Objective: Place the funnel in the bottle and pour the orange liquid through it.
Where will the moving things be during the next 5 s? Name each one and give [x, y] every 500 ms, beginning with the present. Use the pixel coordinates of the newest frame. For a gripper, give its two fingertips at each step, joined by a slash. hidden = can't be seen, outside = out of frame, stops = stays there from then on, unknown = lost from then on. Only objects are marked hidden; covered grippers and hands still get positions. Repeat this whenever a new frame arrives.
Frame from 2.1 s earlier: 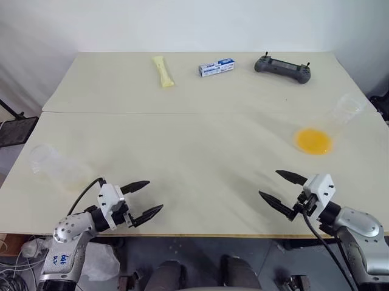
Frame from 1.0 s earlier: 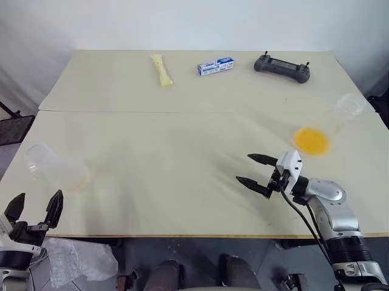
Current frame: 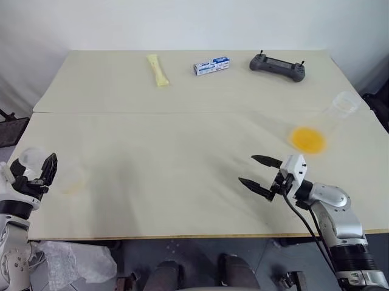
translucent conical flask: [56, 173] [107, 162] [173, 150] [200, 147] [199, 147] [199, 147] [199, 147] [199, 147] [196, 147] stops
clear plastic funnel: [40, 169] [41, 167] [44, 166] [45, 163] [46, 155] [47, 144] [56, 135] [61, 135] [46, 144] [36, 154] [32, 164]
left gripper: [20, 158]/[55, 153] [93, 143]/[111, 146] [172, 128]/[182, 139] [205, 123]/[213, 143] [199, 122]/[207, 148] [178, 122]/[187, 145] [69, 140]/[94, 149] [16, 149]/[47, 150] [29, 117]/[52, 134] [25, 138]/[49, 147] [19, 159]/[49, 159]
right gripper: [238, 178]/[251, 156] [245, 180]/[259, 158] [251, 183]/[267, 160] [254, 185]/[273, 163] [255, 185]/[274, 162] [254, 181]/[272, 157] [252, 178]/[266, 153] [250, 178]/[263, 153] [254, 185]/[269, 159] [256, 187]/[271, 162] [257, 189]/[272, 163]

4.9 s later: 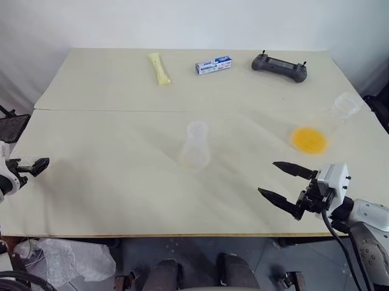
clear plastic funnel: [32, 163] [37, 169] [44, 175] [52, 175] [44, 177] [58, 156] [121, 121] [170, 103] [196, 107] [200, 109] [199, 111]
tall clear plastic carafe: [325, 124] [325, 124] [325, 124] [325, 124] [325, 124] [325, 124] [326, 124] [330, 125] [334, 126] stops
left gripper: [21, 159]/[49, 159] [12, 167]/[42, 166] [2, 177]/[33, 175] [22, 184]/[52, 181] [41, 173]/[63, 171] [60, 152]/[61, 153] [118, 118]/[119, 121] [170, 101]/[170, 104] [194, 103]/[195, 107] [199, 105]/[198, 109] [197, 107]/[196, 111]
right gripper: [258, 188]/[272, 163] [254, 185]/[267, 160] [249, 181]/[261, 155] [247, 180]/[257, 154] [249, 182]/[259, 156] [251, 179]/[264, 155] [254, 176]/[270, 151] [253, 173]/[270, 147] [252, 174]/[271, 147] [253, 173]/[273, 146] [254, 172]/[274, 145]

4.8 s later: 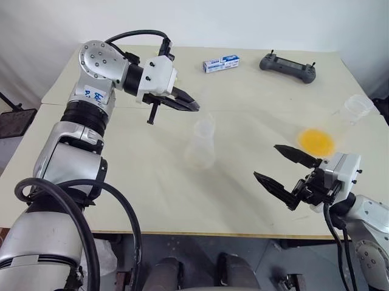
clear plastic funnel: [201, 111] [195, 112] [199, 116] [203, 120] [201, 122] [200, 122] [201, 122] [201, 122] [199, 122] stops
tall clear plastic carafe: [334, 126] [334, 126] [334, 126] [334, 126] [331, 125] [329, 124] [329, 124] [329, 124] [327, 123] stops
left gripper: [199, 107]/[199, 110] [193, 107]/[191, 111] [200, 107]/[192, 122] [207, 107]/[192, 132] [181, 102]/[175, 134] [162, 119]/[164, 147] [162, 135]/[164, 161] [163, 141]/[167, 168] stops
right gripper: [253, 172]/[274, 145] [254, 172]/[275, 145] [254, 173]/[275, 147] [255, 174]/[275, 148] [271, 170]/[298, 150] [301, 163]/[336, 153] [327, 146]/[363, 145] [334, 128]/[366, 127] [330, 120]/[361, 119] [326, 112]/[357, 112] [323, 106]/[353, 111]

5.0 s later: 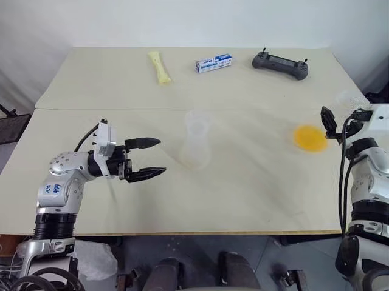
tall clear plastic carafe: [326, 122] [327, 119] [306, 109] [278, 101] [257, 91] [250, 79] [242, 77] [238, 73] [236, 70] [236, 68] [234, 64]
left gripper: [161, 141]/[167, 169] [160, 142]/[165, 169] [154, 132]/[160, 158] [152, 125]/[156, 150] [154, 122]/[156, 147] [154, 122]/[157, 148] [155, 123]/[158, 149] [156, 124]/[158, 149] [156, 122]/[159, 148] stops
right gripper: [323, 106]/[353, 111] [327, 99]/[354, 105] [299, 89]/[327, 87] [260, 91]/[282, 76] [226, 95]/[233, 70] [214, 98]/[216, 71] [206, 103]/[204, 77] [202, 104]/[199, 78] [201, 104]/[196, 78] stops

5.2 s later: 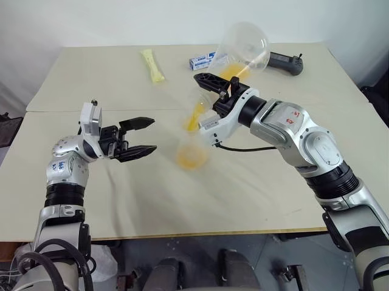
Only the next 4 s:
tall clear plastic carafe: [233, 63] [232, 62] [230, 62] [229, 61] [230, 56] [239, 72] [267, 97] [288, 121] [290, 123]
left gripper: [155, 121]/[157, 147] [156, 121]/[157, 147] [156, 121]/[157, 147] [156, 121]/[157, 147] [156, 121]/[157, 147] [157, 123]/[160, 148] [154, 123]/[161, 145] [152, 122]/[161, 142] [151, 118]/[161, 137]
right gripper: [199, 102]/[193, 76] [198, 102]/[192, 77] [198, 103]/[191, 78] [197, 104]/[190, 79] [197, 101]/[190, 76] [204, 94]/[203, 67] [247, 89]/[269, 77] [281, 98]/[306, 96] [284, 97]/[313, 93]

